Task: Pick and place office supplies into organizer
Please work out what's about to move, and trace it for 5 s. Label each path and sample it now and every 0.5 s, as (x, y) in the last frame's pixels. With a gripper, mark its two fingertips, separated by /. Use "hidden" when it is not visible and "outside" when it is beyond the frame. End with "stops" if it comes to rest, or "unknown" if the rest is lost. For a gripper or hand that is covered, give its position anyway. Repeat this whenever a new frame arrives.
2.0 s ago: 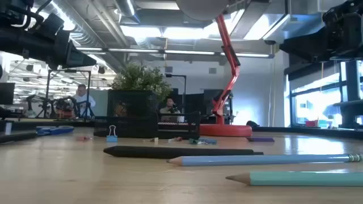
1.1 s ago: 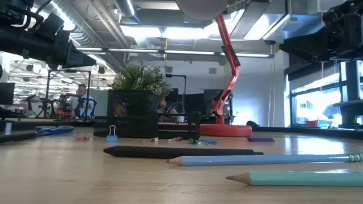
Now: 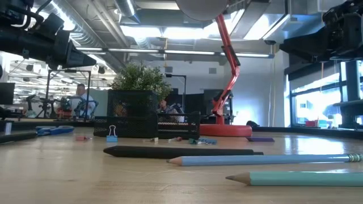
robot's left gripper: (94, 63)/(95, 62) (94, 63)/(95, 62) (94, 63)/(95, 62) (94, 63)/(95, 62) (94, 63)/(95, 62) (94, 63)/(95, 62) (97, 60)/(98, 56) (98, 59)/(98, 55) (102, 49)/(101, 43) (99, 55)/(103, 52) (58, 74)/(66, 74)

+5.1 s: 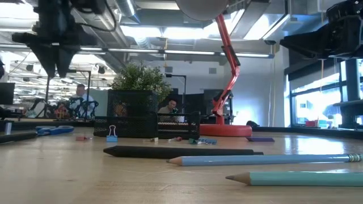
robot's left gripper: (53, 78)/(62, 78) (50, 93)/(60, 96) (58, 109)/(70, 113) (40, 104)/(50, 109) (41, 109)/(52, 112) (52, 114)/(63, 116) (50, 118)/(62, 120) (49, 117)/(61, 119) (52, 116)/(63, 118) (58, 111)/(69, 113) (56, 128)/(68, 128)
robot's right gripper: (284, 39)/(280, 42) (284, 35)/(281, 39) (284, 38)/(280, 41) (284, 40)/(280, 43) (284, 40)/(280, 44) (284, 42)/(280, 45) (284, 44)/(280, 47) (284, 46)/(280, 49) stops

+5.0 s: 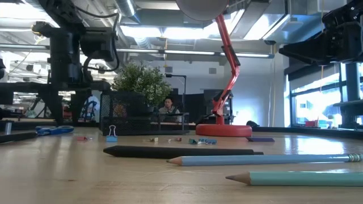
blue-handled scissors: (49, 131) (49, 131) (49, 131) (49, 131) (47, 131) (49, 131) (49, 128) (62, 113) (95, 82) (135, 53) (134, 59)
robot's left gripper: (56, 128)/(68, 128) (47, 122)/(61, 122) (46, 123)/(62, 123) (45, 125)/(62, 126) (43, 133)/(58, 135) (47, 133)/(58, 134) (49, 132)/(56, 134) (58, 121)/(65, 121) (121, 76)/(123, 71) (146, 35)/(147, 33) (142, 46)/(144, 44)
robot's right gripper: (284, 49)/(280, 51) (284, 48)/(280, 50) (284, 47)/(280, 49) (284, 47)/(280, 49) (284, 47)/(280, 49) (284, 47)/(280, 49) (284, 47)/(280, 49) (284, 47)/(280, 49) (284, 43)/(280, 46) (284, 43)/(280, 46) (284, 40)/(280, 43)

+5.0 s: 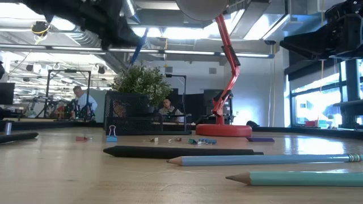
blue-handled scissors: (134, 59) (123, 83) (120, 90) (119, 91) (118, 91) (118, 91) (117, 92) (118, 90) stops
black mesh desk organizer: (140, 116) (128, 116) (117, 116) (115, 116) stops
robot's left gripper: (142, 46)/(144, 44) (133, 71)/(137, 70) (135, 81)/(137, 80) (134, 80)/(137, 79) (131, 82)/(133, 82) (131, 82)/(133, 82) (130, 82)/(134, 82) (129, 72)/(133, 71) (122, 79)/(125, 79) (114, 84)/(118, 82) (108, 77)/(111, 70)

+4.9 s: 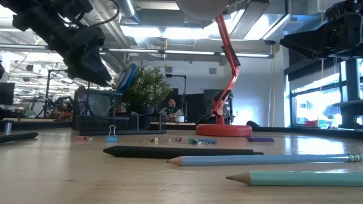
blue-handled scissors: (120, 91) (120, 91) (120, 91) hidden hidden hidden hidden (138, 90) stops
black mesh desk organizer: (112, 116) (112, 116) (112, 116) (112, 116) (112, 116) (115, 116) (122, 116) (129, 117) stops
robot's left gripper: (107, 84)/(111, 79) (125, 63)/(125, 52) (113, 90)/(116, 87) (109, 101)/(113, 101) (95, 117)/(101, 121) (91, 126)/(94, 128) (92, 128)/(92, 128) (95, 126)/(95, 127) (96, 126)/(96, 126) (97, 124)/(92, 128) (109, 109)/(105, 112)

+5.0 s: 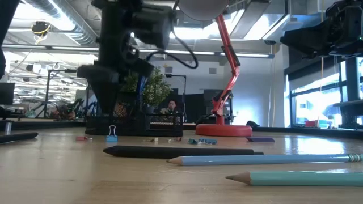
black pen: (16, 137) (16, 137) (16, 137) (16, 137) (16, 137) (16, 137) (17, 137) (19, 137) (20, 137) (54, 106) (97, 68)
robot's left gripper: (109, 109)/(105, 112) (114, 94)/(111, 96) (47, 87)/(61, 89) (0, 80)/(28, 84) outside/(4, 100) outside outside outside outside outside/(1, 141) (84, 101)/(90, 98)

